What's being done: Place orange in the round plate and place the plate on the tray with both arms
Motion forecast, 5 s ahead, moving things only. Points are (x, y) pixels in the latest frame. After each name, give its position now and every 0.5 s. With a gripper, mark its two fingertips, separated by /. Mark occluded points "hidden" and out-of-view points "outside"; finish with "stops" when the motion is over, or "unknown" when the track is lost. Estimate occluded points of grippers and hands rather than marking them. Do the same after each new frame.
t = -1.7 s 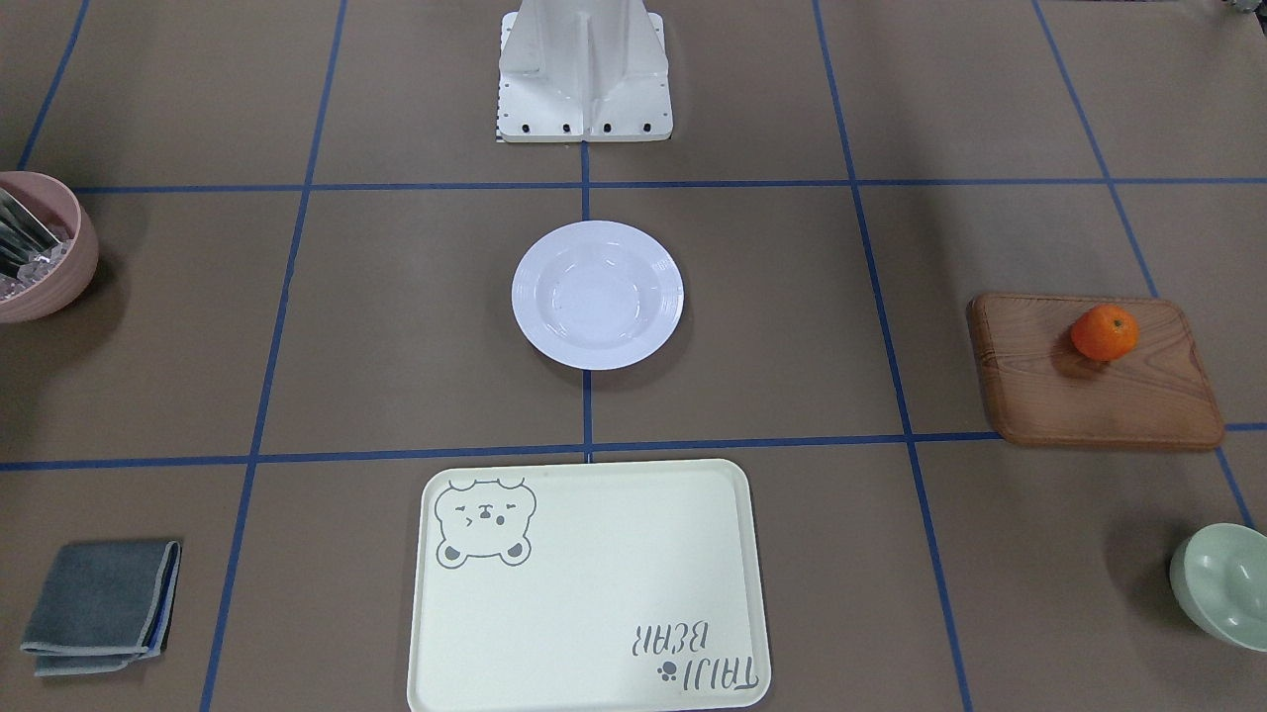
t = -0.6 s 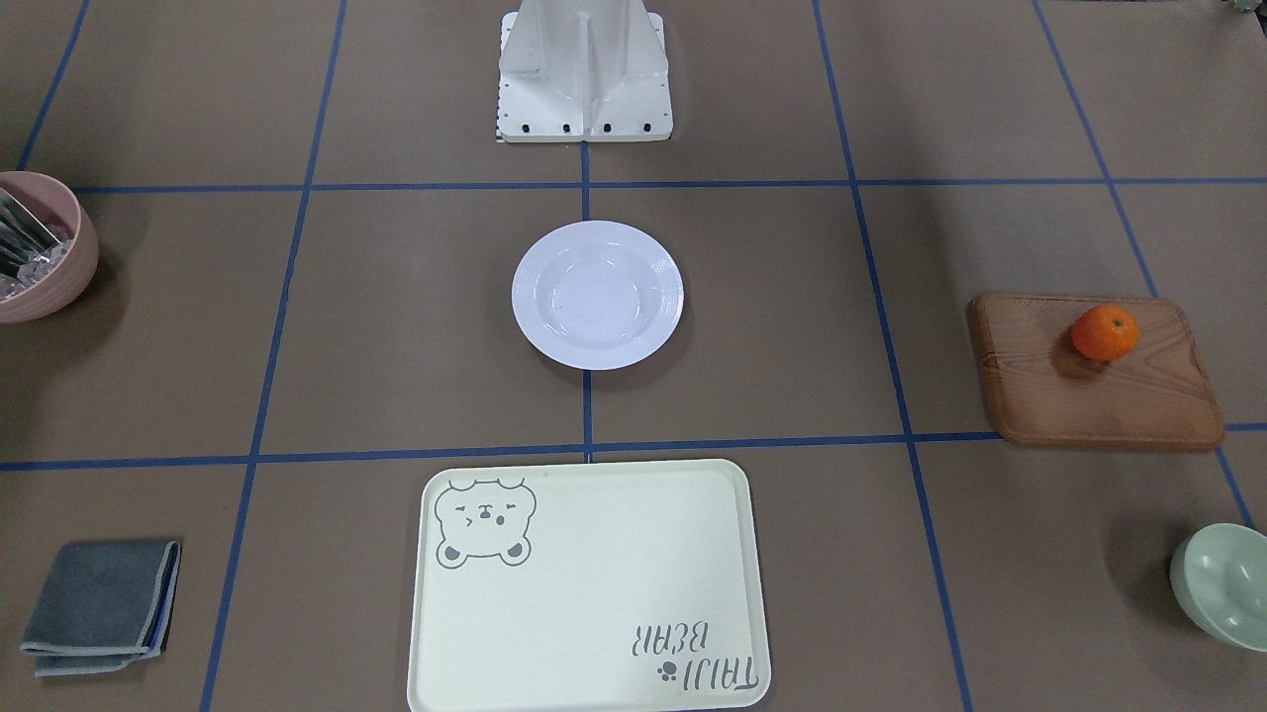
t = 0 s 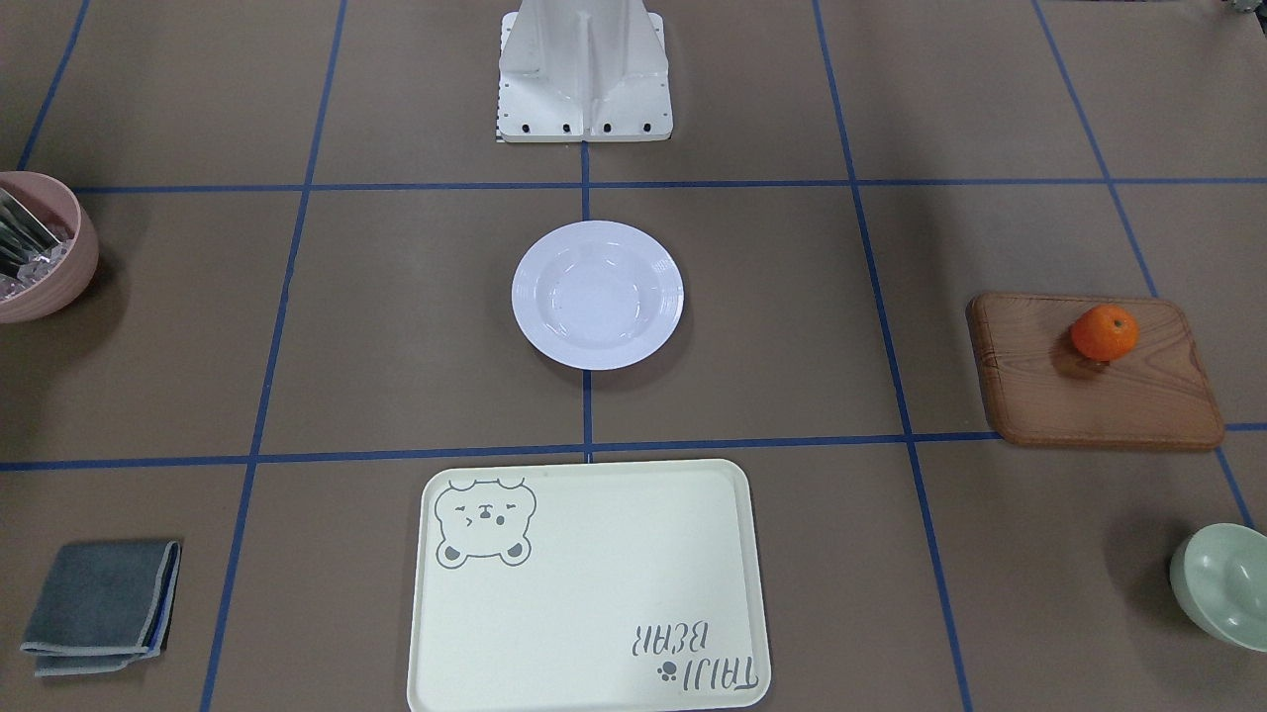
orange: (1105, 332) (1105, 332) (1105, 332) (1105, 332) (1105, 332) (1106, 333) (1106, 334) (1105, 331) (1103, 326) (1101, 321) (963, 298)
robot's left gripper: outside outside/(1216, 325) (1191, 340)/(1121, 338) (1159, 332)/(1092, 330) (1155, 332)/(1089, 332) (1148, 342)/(1085, 340) (1145, 344)/(1083, 342) (1144, 340)/(1082, 337) (1139, 332)/(1079, 330) (1122, 322)/(1074, 321) (1065, 294)/(1006, 298)

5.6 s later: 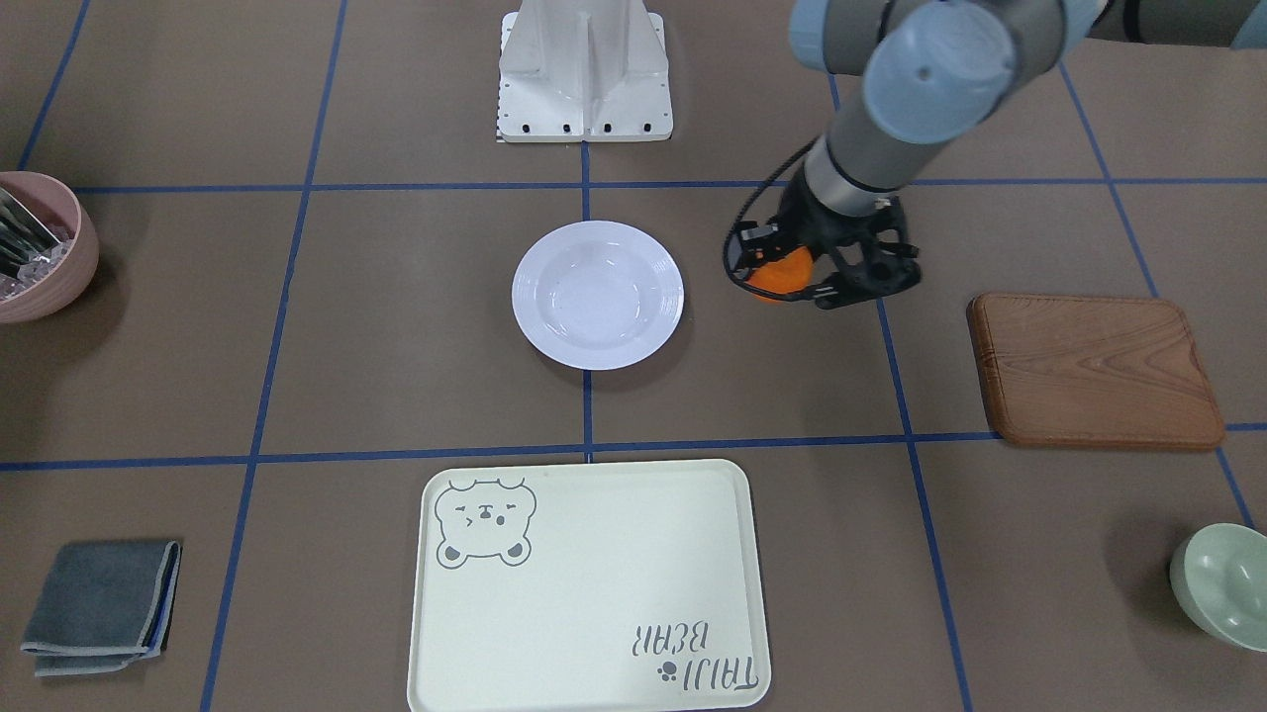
orange: (780, 269) (701, 277) (622, 285) (599, 286) stops
robot's left gripper: (807, 261)/(751, 273) (657, 273)/(605, 287) (635, 277)/(586, 289) (629, 280)/(577, 291) (647, 283)/(580, 292) (784, 329)/(711, 339) (931, 391)/(847, 401) (1011, 407)/(923, 413) stops
robot's right gripper: outside outside outside outside outside (67, 334)/outside (320, 344)/(262, 352) (456, 303)/(413, 319) (512, 285)/(475, 303) (531, 282)/(495, 301) (552, 279)/(515, 298)

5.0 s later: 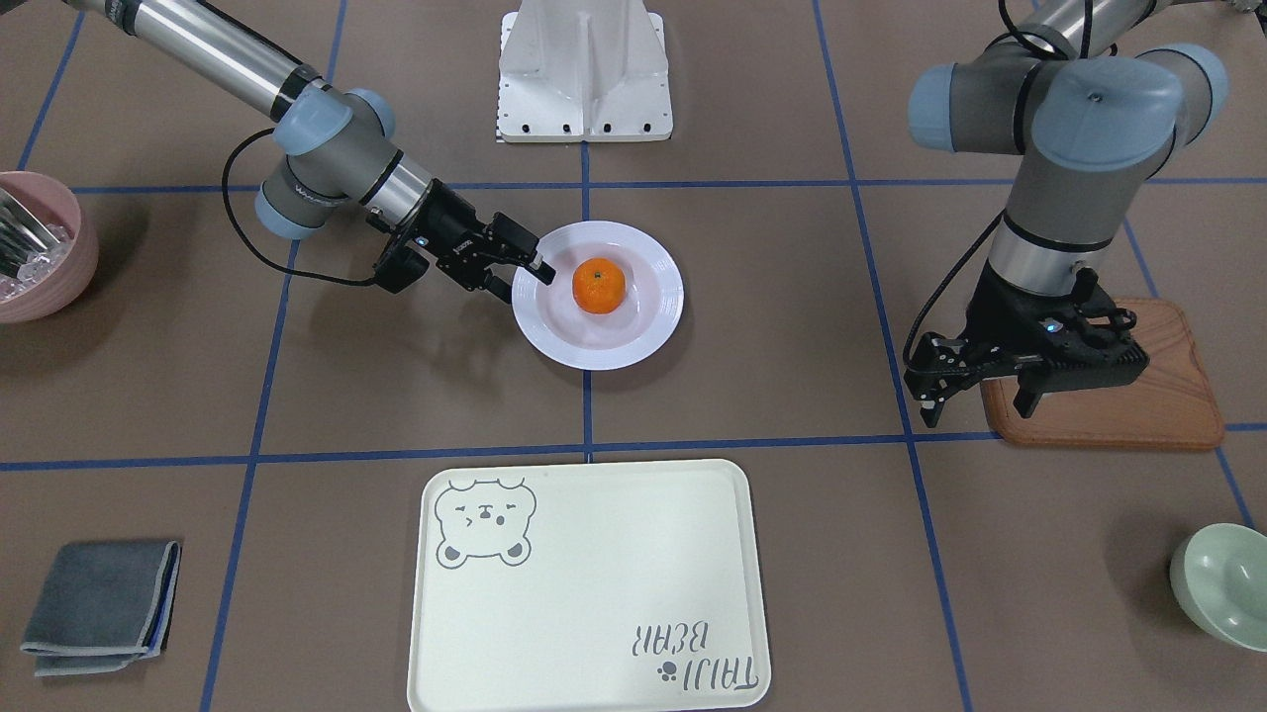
orange: (598, 285) (600, 286) (601, 287) (618, 308) (641, 338) (659, 375) (645, 453) (631, 532) (619, 586) stops
white round plate: (598, 295) (599, 296) (600, 296) (613, 314) (631, 339) (645, 371) (628, 445) (610, 520) (595, 575) stops
robot's left gripper: (1016, 412)/(930, 419) (1015, 412)/(929, 420) (1015, 413)/(929, 421) (1016, 414)/(930, 422) (1017, 415)/(931, 423) (1021, 414)/(936, 423) (1021, 413)/(937, 423) (1023, 413)/(938, 422) (1028, 411)/(945, 421) (1030, 410)/(947, 421) (1075, 403)/(991, 413)
robot's right gripper: (552, 279)/(515, 298) (562, 278)/(525, 297) (571, 282)/(535, 299) (574, 291)/(559, 297) (593, 292)/(590, 293) (589, 365)/(586, 366) (579, 487)/(575, 486) (566, 519)/(562, 517) (527, 544)/(506, 534) (458, 497)/(390, 487) (212, 412)/(118, 414)

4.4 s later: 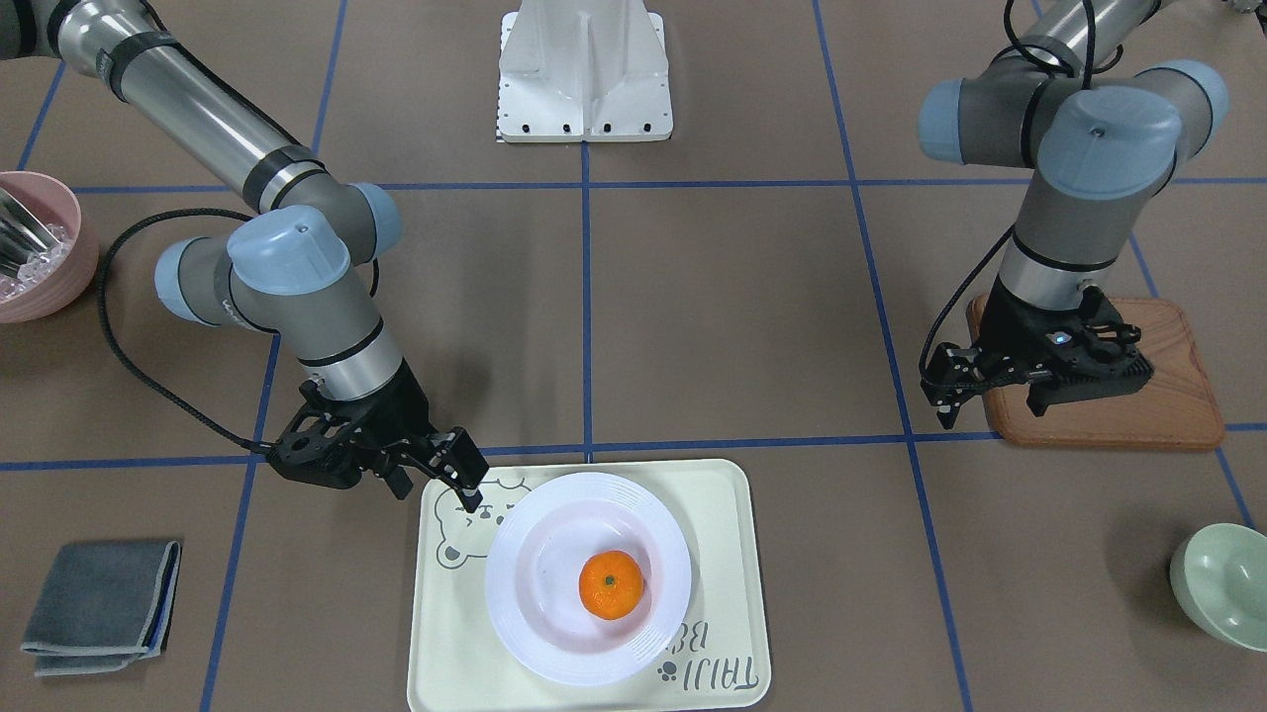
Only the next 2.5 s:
robot's left gripper: (1030, 410)/(946, 421) (1058, 405)/(974, 416) outside/(1198, 365) outside outside outside
robot's right gripper: (473, 504)/(409, 493) (258, 425)/(168, 425) outside outside outside outside

